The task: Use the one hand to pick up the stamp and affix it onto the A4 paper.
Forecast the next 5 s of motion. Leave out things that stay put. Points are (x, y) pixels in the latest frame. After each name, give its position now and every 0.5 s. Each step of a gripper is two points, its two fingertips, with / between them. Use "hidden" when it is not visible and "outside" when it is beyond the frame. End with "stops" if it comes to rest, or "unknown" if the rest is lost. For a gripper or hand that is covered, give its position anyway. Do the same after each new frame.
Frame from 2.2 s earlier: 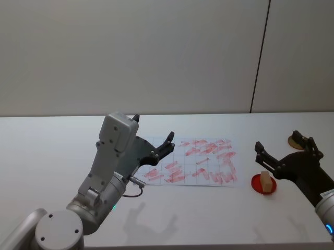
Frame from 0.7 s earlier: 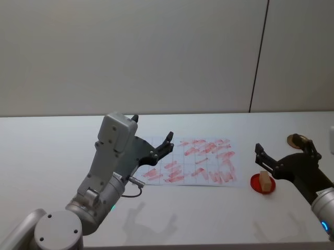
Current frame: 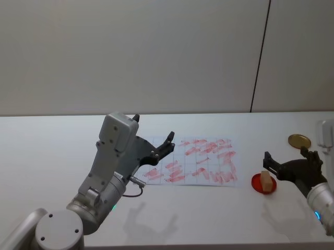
wooden stamp: (266, 181) (266, 181) (266, 181) (266, 181) (268, 181) (265, 172) (265, 167) (253, 162) (237, 157) (223, 156) (214, 158)
robot's right gripper: (265, 156)/(298, 150) (263, 163)/(294, 159) (256, 172)/(286, 169) (256, 176)/(278, 175) (262, 180)/(271, 179) (261, 173)/(268, 172) (262, 165)/(269, 165) (252, 163)/(258, 163) (232, 155)/(238, 154) (217, 156)/(223, 154) (208, 157)/(214, 155)

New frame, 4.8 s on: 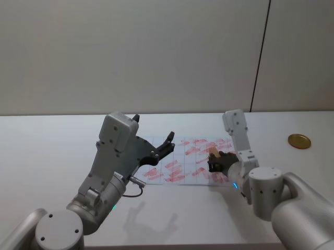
wooden stamp: (215, 157) (214, 159) (214, 161) (214, 163) (214, 163) (213, 155) (216, 133) (230, 125) (247, 136) (258, 157) (267, 174)
robot's right gripper: (210, 156)/(216, 154) (208, 158)/(214, 156) (209, 160)/(215, 159) (211, 163)/(216, 161) (211, 164)/(217, 163) (211, 157)/(217, 155) (210, 130)/(216, 129) (225, 122)/(231, 121) (248, 135)/(255, 134) (263, 159)/(270, 158) (262, 175)/(268, 175)

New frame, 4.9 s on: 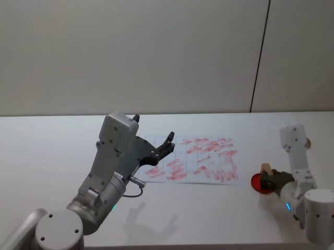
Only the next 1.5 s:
robot's right gripper: (262, 174)/(269, 173) (256, 179)/(268, 177) (250, 170)/(275, 166) (257, 158)/(289, 154)

